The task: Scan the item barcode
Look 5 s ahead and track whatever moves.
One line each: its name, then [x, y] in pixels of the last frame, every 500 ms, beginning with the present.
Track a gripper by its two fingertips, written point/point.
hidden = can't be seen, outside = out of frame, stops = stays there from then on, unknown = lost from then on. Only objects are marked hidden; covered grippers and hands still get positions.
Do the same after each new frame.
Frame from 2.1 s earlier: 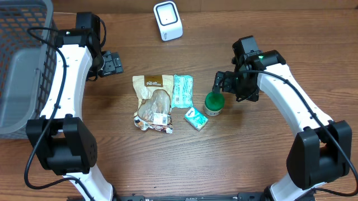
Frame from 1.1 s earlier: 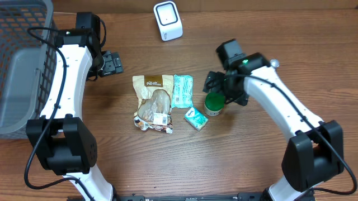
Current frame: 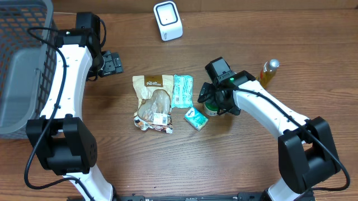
green-lidded jar: [214, 104] [214, 104] [214, 105] [217, 105] [222, 105] [222, 105] [224, 102] [225, 100] [212, 107] [204, 110] [201, 108]
robot's right gripper: [205, 99]/[229, 108] [205, 99]/[229, 108] [205, 100]/[227, 108] [212, 104]/[227, 109] [213, 101]/[233, 108] [213, 102]/[232, 109] [216, 104]/[231, 109] [219, 99]/[235, 105] [202, 103]/[215, 113] [196, 104]/[207, 116] [193, 102]/[204, 115]

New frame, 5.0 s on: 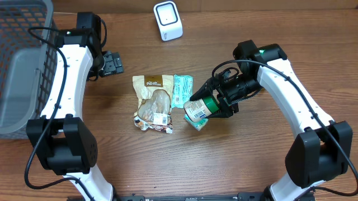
green-lidded jar: [201, 108] [201, 108] [204, 106] [218, 98] [218, 94] [214, 93] [202, 92] [196, 85] [199, 51] [191, 11] hidden
robot's right gripper: [193, 102]/[204, 115] [193, 102]/[204, 115] [195, 99]/[206, 111] [212, 92]/[226, 99] [211, 90]/[225, 97] [207, 88]/[221, 96] [195, 87]/[207, 96] [186, 83]/[194, 94] [197, 53]/[209, 59] [182, 12]/[201, 9] [176, 7]/[193, 3]

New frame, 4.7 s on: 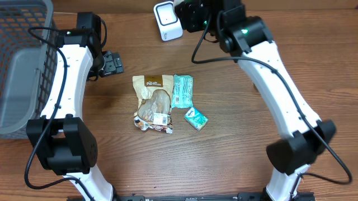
green-lidded jar: [186, 6] hidden hidden [172, 2] hidden hidden hidden [236, 98] [238, 100] [241, 104] [244, 108]
robot's right gripper: [180, 12]/[197, 9] [173, 3]/outside [170, 8]/[185, 3] [168, 5]/[182, 1] [167, 9]/[180, 4] [166, 7]/[179, 3] [197, 18]/[215, 15] [231, 84]/[247, 85] [234, 108]/[250, 109] [233, 108]/[257, 110] [229, 85]/[257, 88]

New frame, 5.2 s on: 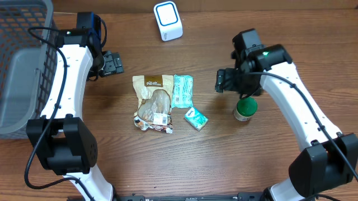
green-lidded jar: [245, 109] [248, 109] [261, 107] stops
robot's right gripper: [218, 89]/[240, 91] [224, 111]/[236, 112] [242, 107]/[254, 108] [208, 109]/[218, 108] [189, 120]/[197, 117] [187, 121]/[194, 117] [192, 125]/[197, 122] [197, 123]/[197, 123] [201, 120]/[201, 120] [203, 108]/[203, 108] [202, 114]/[202, 114]

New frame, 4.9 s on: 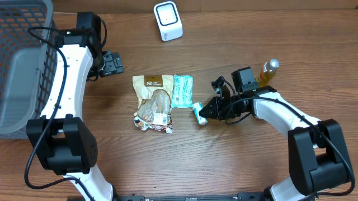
robot's right gripper: [201, 114]/[201, 114] [203, 114]/[204, 114] [204, 113]/[211, 114] [212, 110]/[221, 111] [202, 107]/[214, 105] [201, 115]/[214, 110] [202, 117]/[216, 113] [202, 118]/[216, 114] [210, 113]/[223, 110] [210, 103]/[225, 100] [202, 113]/[215, 109]

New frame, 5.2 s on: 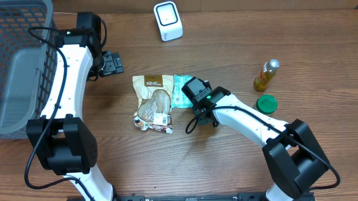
robot's right gripper: [206, 114]/[215, 111] [209, 113]/[216, 110] [214, 112]/[219, 110] [211, 108]/[219, 106] [215, 107]/[220, 105] [215, 112]/[222, 109] [219, 112]/[222, 110] [207, 105]/[207, 105] [208, 102]/[208, 102] [207, 106]/[207, 106] [209, 105]/[209, 106]

